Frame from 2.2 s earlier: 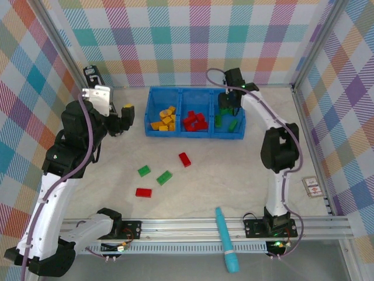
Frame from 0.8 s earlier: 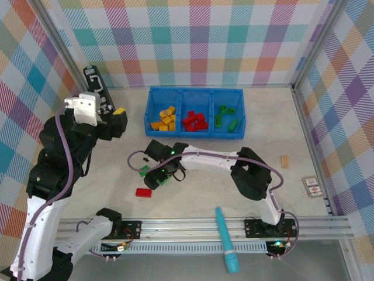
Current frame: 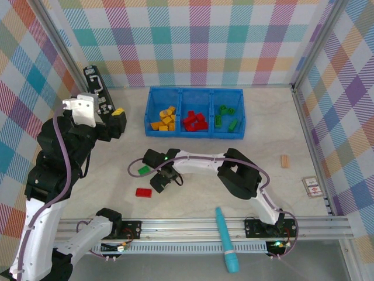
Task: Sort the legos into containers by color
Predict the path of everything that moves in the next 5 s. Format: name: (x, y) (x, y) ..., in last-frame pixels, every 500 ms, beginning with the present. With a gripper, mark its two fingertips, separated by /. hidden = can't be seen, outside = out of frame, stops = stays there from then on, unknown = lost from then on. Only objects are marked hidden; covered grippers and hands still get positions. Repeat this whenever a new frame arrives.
long green lego brick: (164, 177) hidden hidden hidden hidden hidden (226, 120) hidden hidden (228, 121) (228, 121)
robot's left gripper: (90, 103)/(120, 108) (91, 103)/(121, 108) (91, 103)/(121, 108) (101, 101)/(129, 107) (107, 101)/(134, 106) (108, 101)/(135, 106) (107, 101)/(134, 106) (101, 101)/(129, 106) (94, 102)/(123, 107) stops
robot's right gripper: (160, 186)/(174, 172) (159, 183)/(171, 172) (165, 179)/(174, 170) (195, 141)/(207, 135) (220, 109)/(232, 105) (219, 114)/(230, 110) (220, 115)/(233, 109) (203, 110)/(217, 100) (160, 163)/(157, 142) (144, 178)/(133, 160) (146, 182)/(137, 167)

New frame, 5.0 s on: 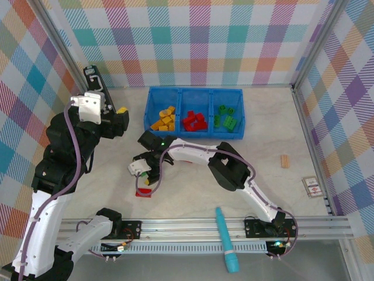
short green lego brick: (144, 171) (144, 171) (143, 172) hidden hidden (224, 117) stops
red lego brick: (186, 157) hidden hidden (186, 157) (186, 157) (186, 157) (186, 157) (188, 152) (191, 143) (194, 135) hidden
robot's left gripper: (92, 103)/(122, 108) (92, 102)/(122, 108) (93, 102)/(123, 108) (116, 100)/(142, 106) (150, 133)/(170, 133) (163, 157)/(182, 152) (175, 165)/(190, 152) (179, 166)/(190, 154) (181, 165)/(186, 159) (190, 150)/(196, 147) (189, 115)/(195, 113)
robot's right gripper: (146, 182)/(137, 167) (147, 178)/(141, 168) (148, 174)/(145, 169) (186, 135)/(186, 128) (218, 117)/(221, 111) (223, 117)/(227, 111) (222, 111)/(229, 101) (221, 106)/(228, 96) (221, 104)/(229, 94) (224, 106)/(232, 96) (222, 115)/(238, 101)

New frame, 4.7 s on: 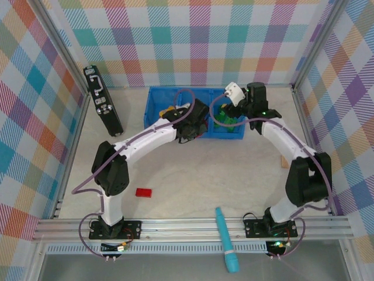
red lego brick: (196, 132) hidden hidden hidden (193, 113) stops
robot's left gripper: (193, 130)/(198, 128) (187, 113)/(194, 110) (191, 114)/(199, 112) (189, 112)/(200, 110) (154, 122)/(166, 115) (122, 174)/(131, 160) (131, 193)/(140, 178) (142, 197)/(150, 182) (143, 200)/(148, 191) (144, 198)/(148, 193) (174, 144)/(180, 141)
robot's right gripper: (225, 105)/(236, 95) (225, 123)/(242, 110) (231, 122)/(248, 110) (234, 128)/(251, 118) (230, 130)/(247, 120) (227, 129)/(243, 120) (227, 130)/(244, 122) (226, 130)/(243, 122) (226, 129)/(243, 122) (226, 130)/(243, 123) (229, 130)/(247, 122)

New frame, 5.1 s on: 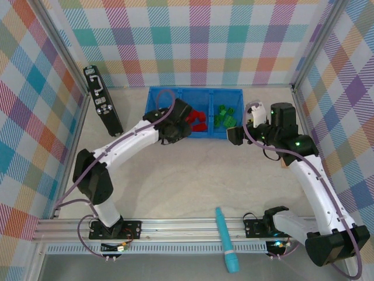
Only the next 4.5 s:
robot's left gripper: (179, 135)/(185, 132) (192, 120)/(197, 118) (191, 122)/(198, 119) (187, 111)/(198, 108) (136, 89)/(157, 88) (102, 129)/(126, 125) (105, 144)/(124, 138) (117, 141)/(136, 139) stops
robot's right gripper: (229, 130)/(248, 122) (230, 130)/(249, 121) (231, 130)/(250, 122) (231, 130)/(250, 122) (236, 119)/(258, 110) (239, 119)/(261, 112) (240, 119)/(263, 112) (240, 133)/(261, 130) (239, 143)/(258, 140) (245, 137)/(264, 136)

